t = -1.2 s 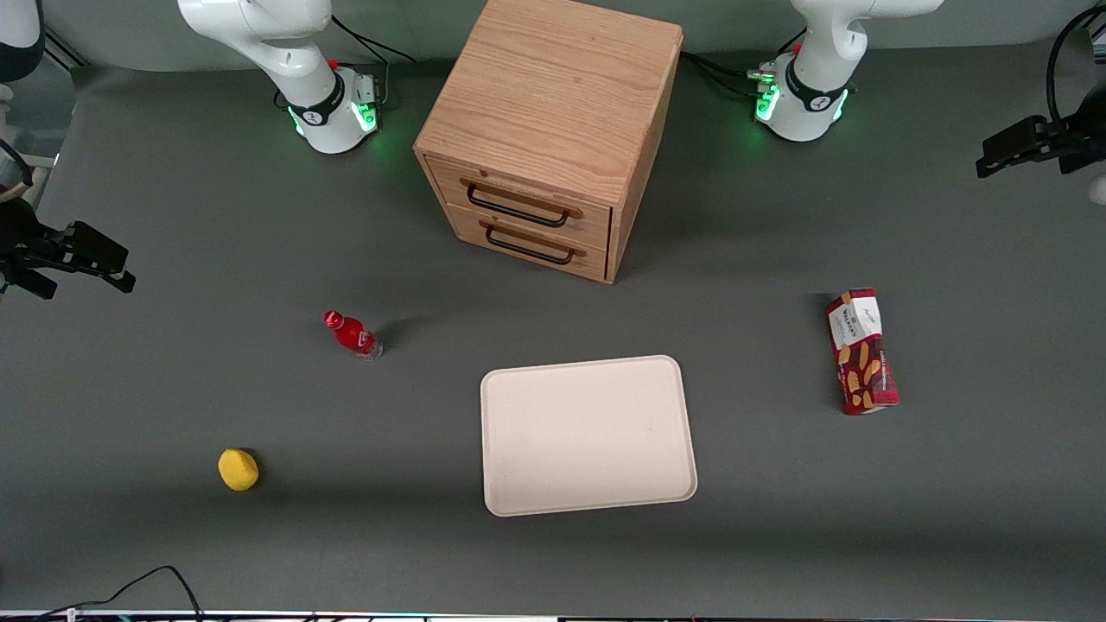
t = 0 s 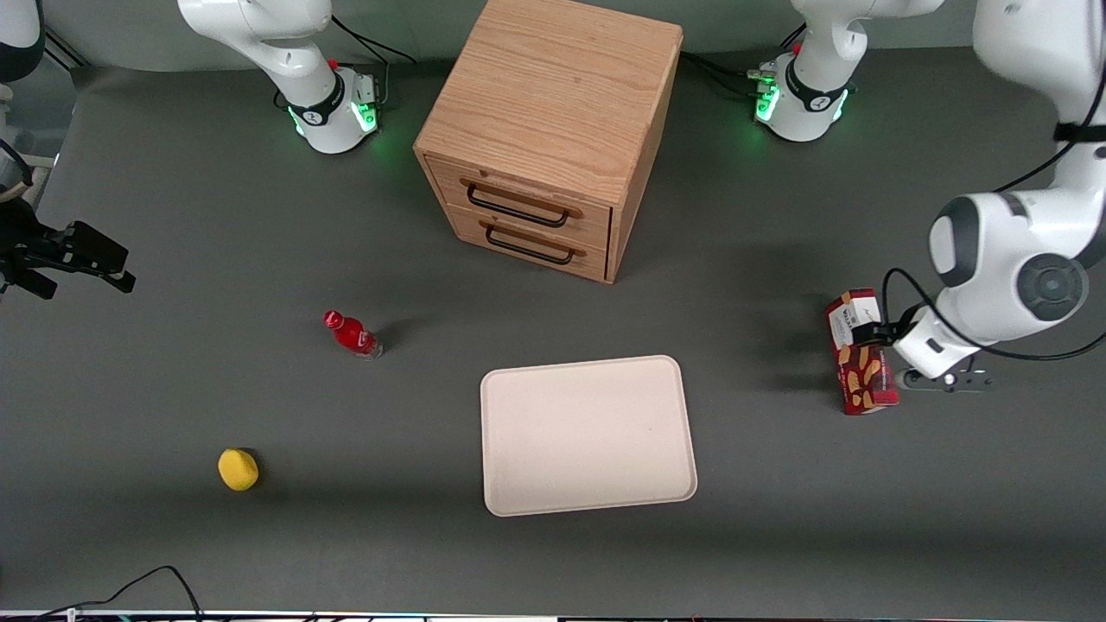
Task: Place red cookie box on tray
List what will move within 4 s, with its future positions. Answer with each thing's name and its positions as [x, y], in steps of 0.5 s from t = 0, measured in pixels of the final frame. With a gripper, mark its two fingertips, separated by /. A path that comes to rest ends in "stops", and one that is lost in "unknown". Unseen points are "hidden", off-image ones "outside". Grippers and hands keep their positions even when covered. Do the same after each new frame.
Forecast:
red cookie box: [862, 351] [871, 345] [879, 340] [892, 319] [745, 339] [672, 402] [678, 412] stops
right gripper: [854, 333]/[859, 346] [864, 335]/[869, 346] [875, 337]/[879, 346] [887, 320]/[890, 331] [733, 335]/[741, 344] [654, 397]/[667, 397] [658, 403]/[673, 403] [679, 395]/[692, 399] [734, 366]/[736, 380]

